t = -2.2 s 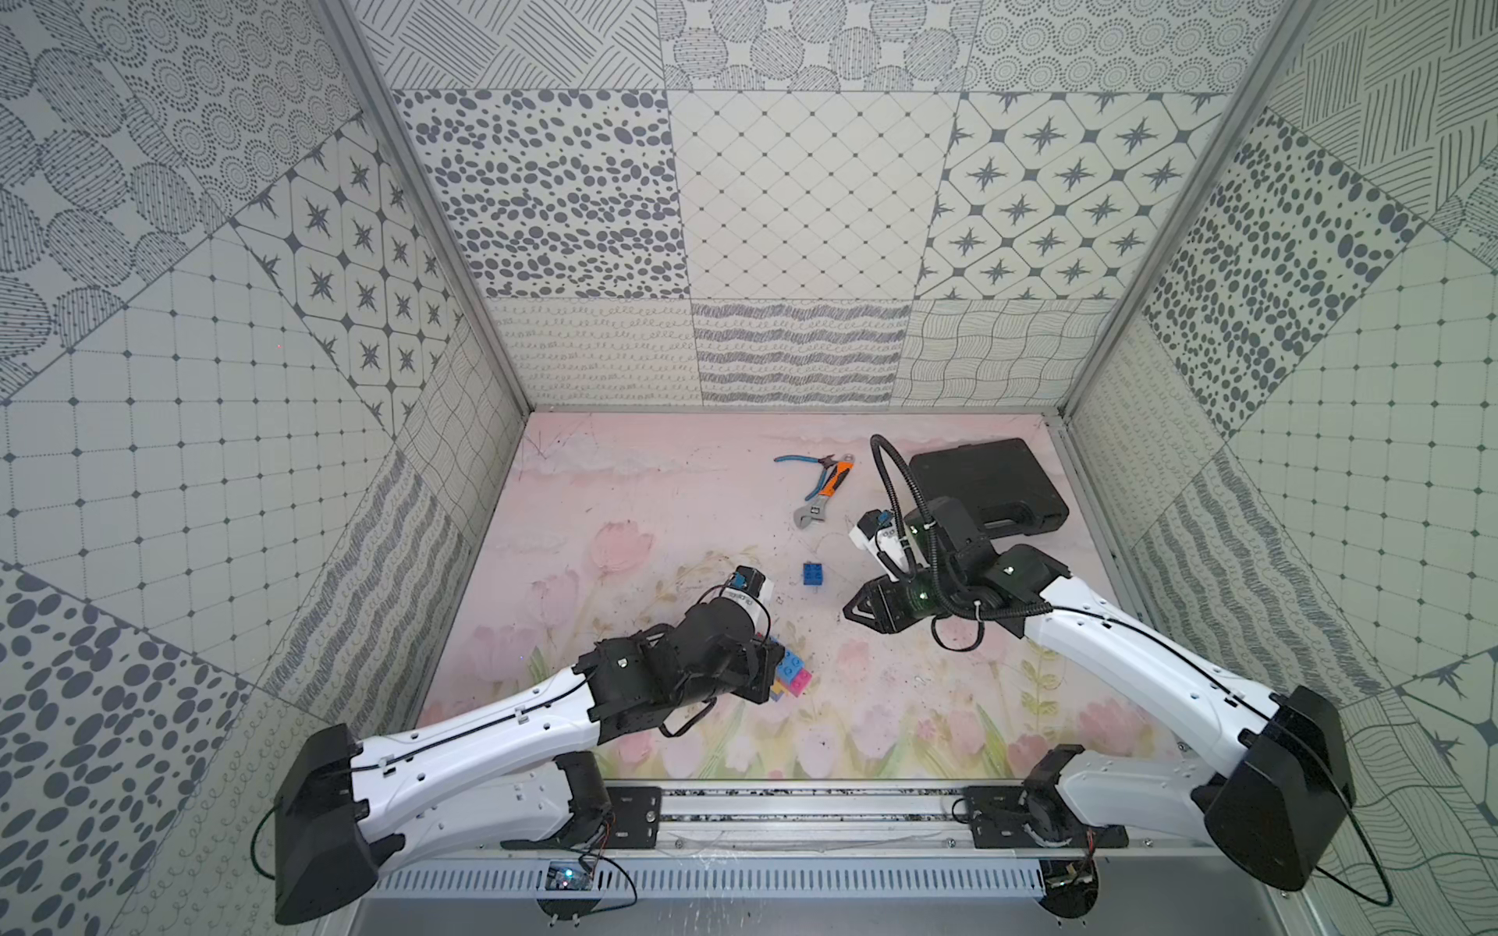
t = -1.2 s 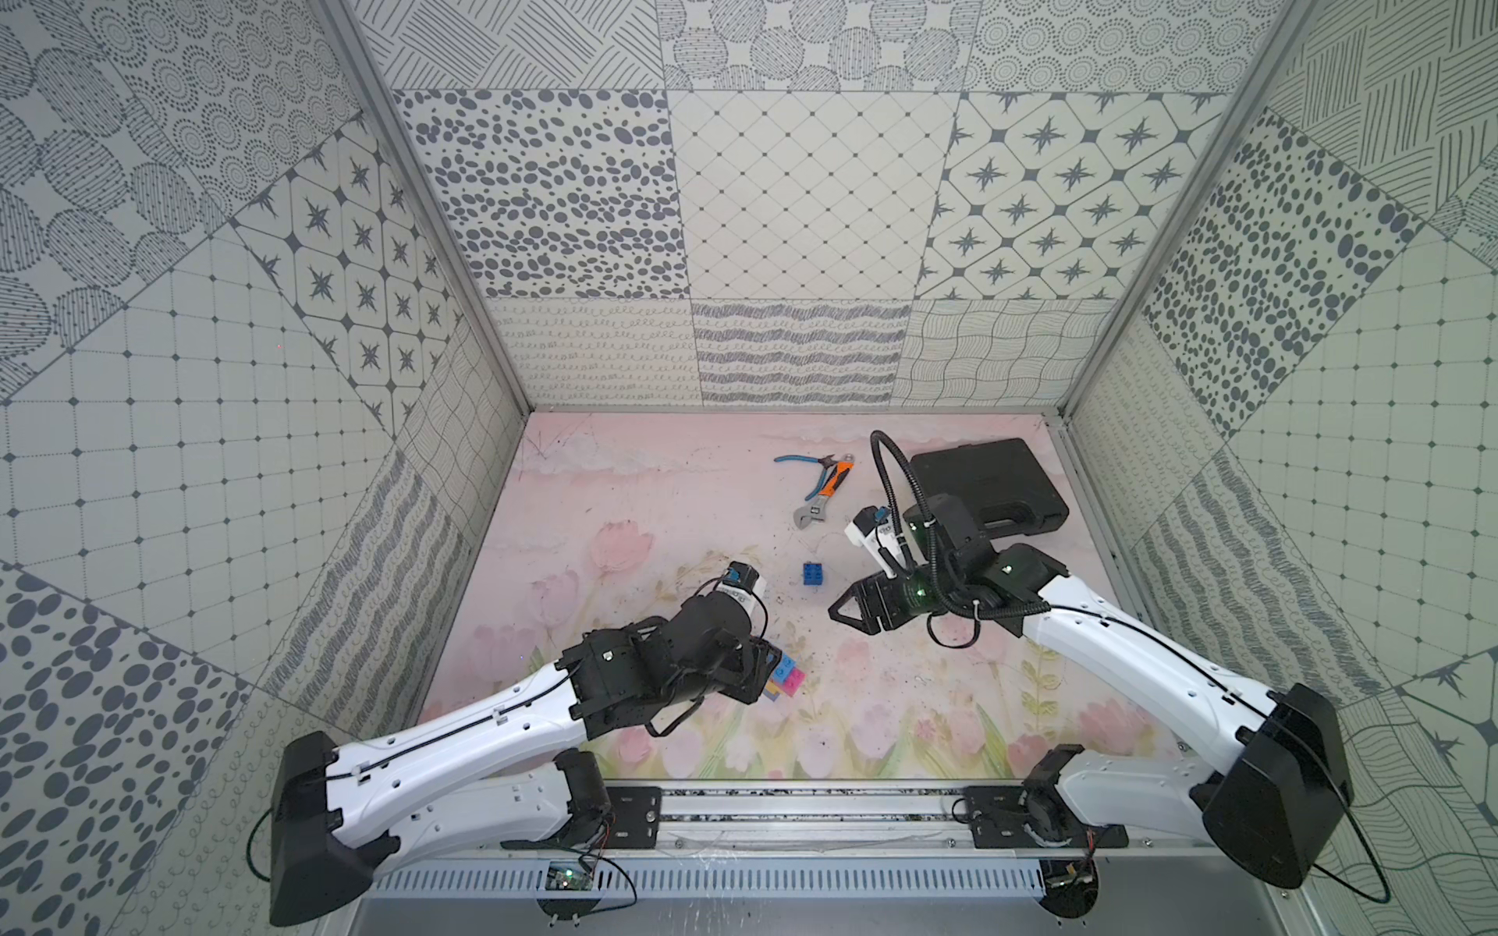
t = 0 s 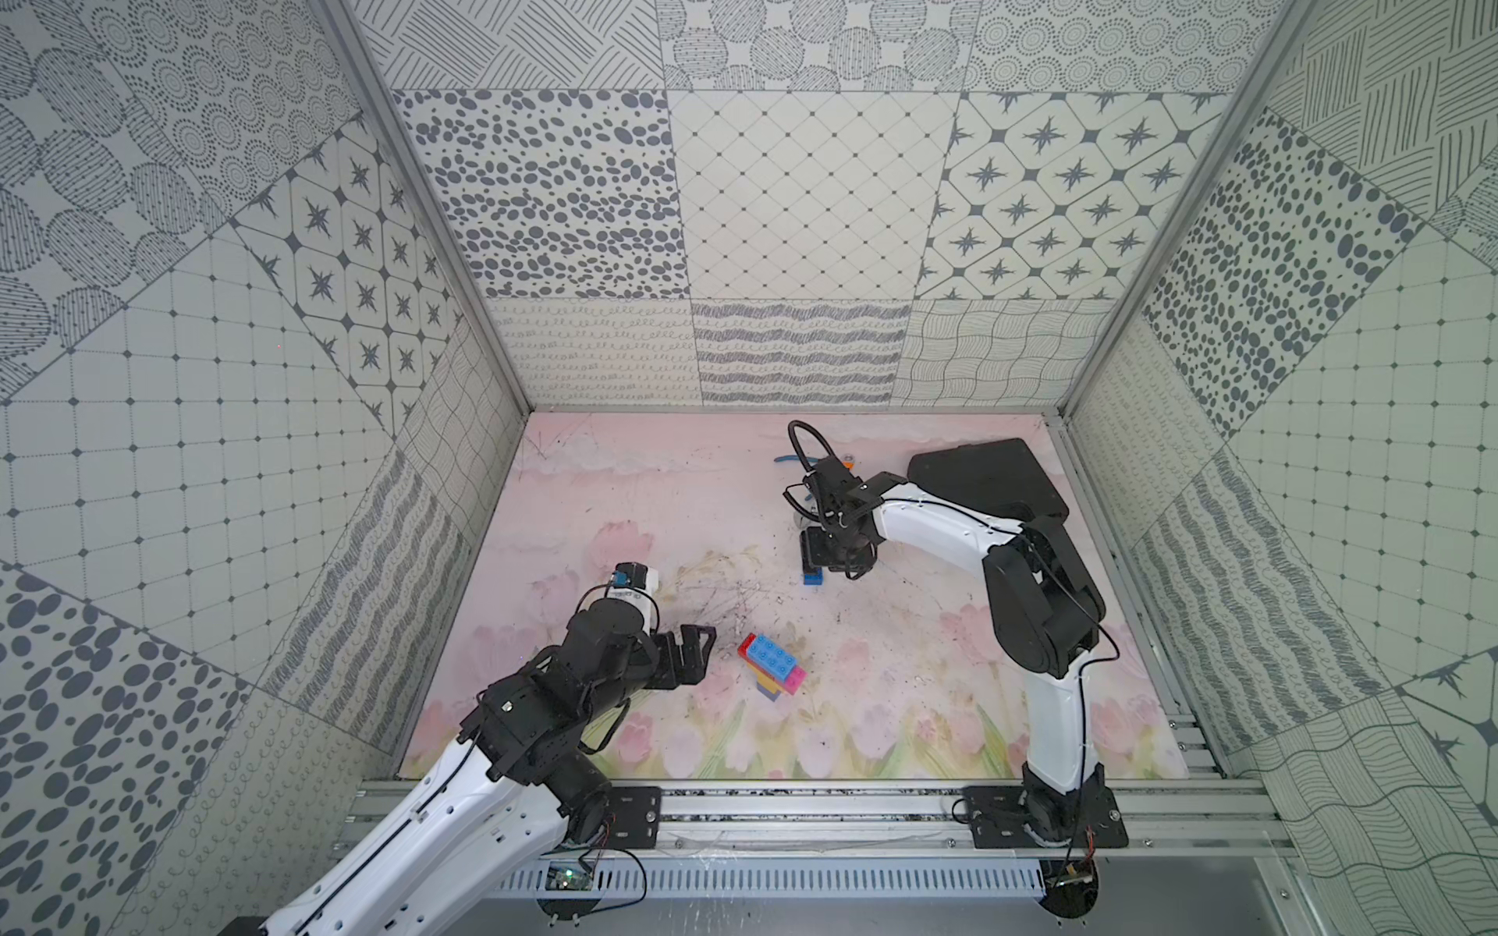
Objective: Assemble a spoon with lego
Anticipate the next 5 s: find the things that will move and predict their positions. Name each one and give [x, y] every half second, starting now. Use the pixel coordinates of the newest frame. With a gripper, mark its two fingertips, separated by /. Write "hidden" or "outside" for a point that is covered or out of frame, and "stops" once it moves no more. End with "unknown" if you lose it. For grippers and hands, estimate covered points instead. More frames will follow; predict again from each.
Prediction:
robot's left gripper: [657, 634]/[714, 633] [659, 647]/[712, 646] [661, 645]/[713, 643] [663, 646]/[714, 644] [673, 665]/[718, 659] [671, 671]/[711, 663] stops
robot's right gripper: [804, 568]/[839, 568] [797, 569]/[824, 569] [803, 576]/[823, 574] [811, 571]/[828, 568] [804, 581]/[817, 567] [768, 637]/[779, 620] [774, 639]/[788, 624] [768, 654]/[783, 639] stops

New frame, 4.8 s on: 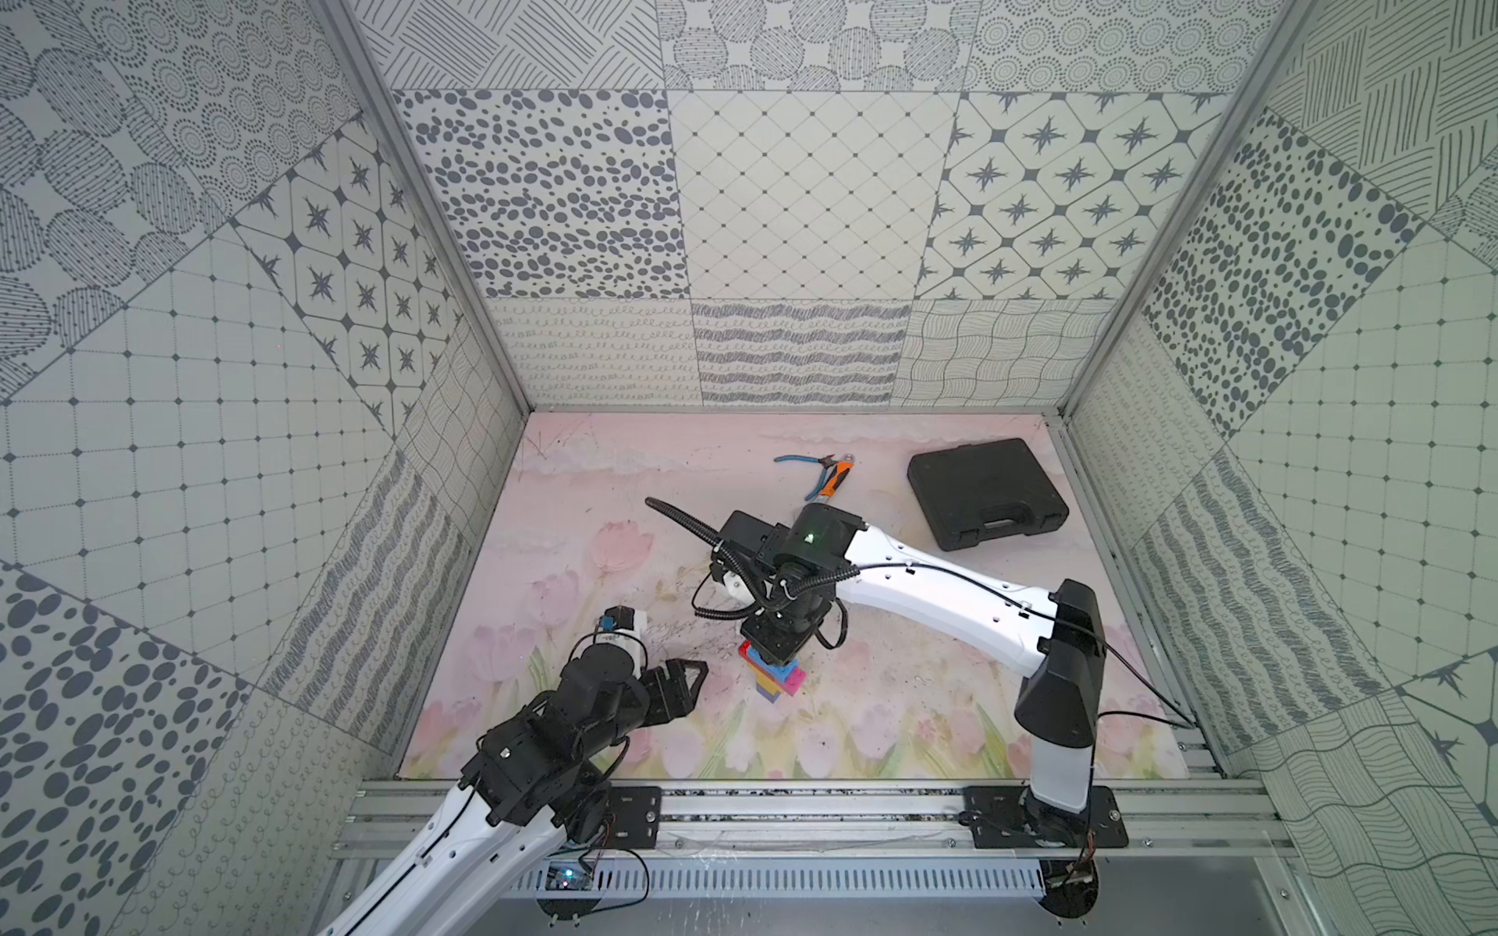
multicoloured lego assembly: [772, 667] [772, 667] [772, 667] [772, 667] [772, 667] [772, 667] [777, 662] [781, 653] [782, 643] stops
robot's left gripper: [665, 677]/[705, 668] [665, 676]/[705, 668] [665, 676]/[705, 667] [664, 677]/[704, 669] [664, 677]/[704, 669] [664, 677]/[704, 668] [663, 677]/[704, 668] [663, 677]/[705, 668] [676, 667]/[720, 658] [692, 656]/[735, 648] [694, 650]/[738, 643]
robot's right gripper: [765, 660]/[780, 644] [764, 662]/[778, 646] [762, 664]/[777, 648] [762, 667]/[776, 650] [763, 666]/[777, 649] [762, 675]/[783, 650] [771, 679]/[792, 658] [788, 647]/[803, 638] [794, 623]/[806, 621] [801, 619]/[815, 621] [817, 600]/[836, 605]

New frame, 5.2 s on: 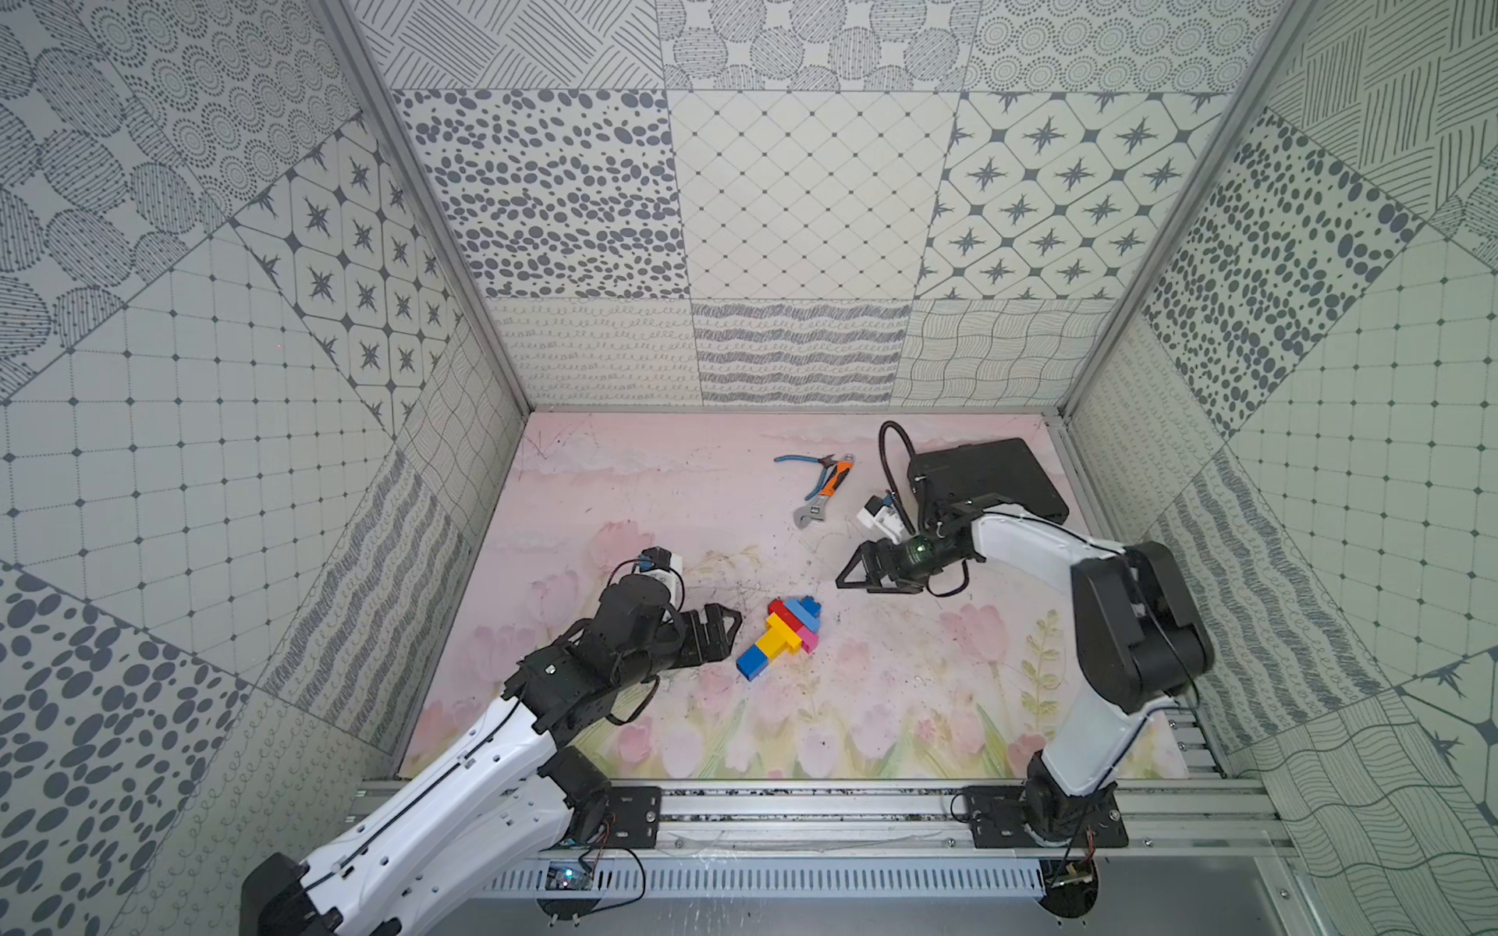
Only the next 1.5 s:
robot's left gripper: [687, 626]/[739, 618] [572, 579]/[631, 556] [558, 595]/[616, 580] [571, 556]/[626, 546]
robot's right gripper: [837, 584]/[865, 589] [963, 545]/[1023, 547] [961, 552]/[1018, 556] [972, 525]/[1027, 533]

